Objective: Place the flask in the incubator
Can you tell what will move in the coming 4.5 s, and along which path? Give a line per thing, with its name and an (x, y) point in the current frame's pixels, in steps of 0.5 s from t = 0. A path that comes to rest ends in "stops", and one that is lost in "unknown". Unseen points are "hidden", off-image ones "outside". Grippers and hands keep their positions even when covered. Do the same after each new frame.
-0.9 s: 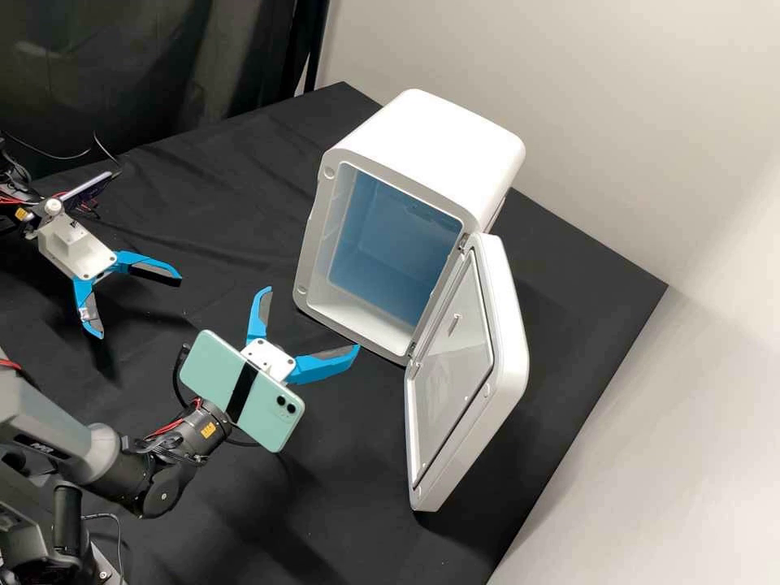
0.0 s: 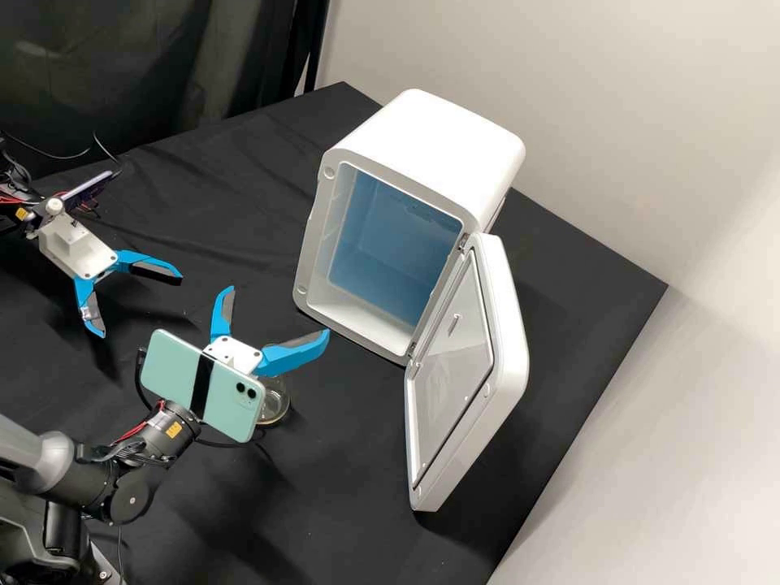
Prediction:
robot's right gripper: (285, 346) (265, 417) (259, 420) (281, 425) (286, 409) (288, 403) (288, 402) (287, 394) (286, 393) (295, 399)

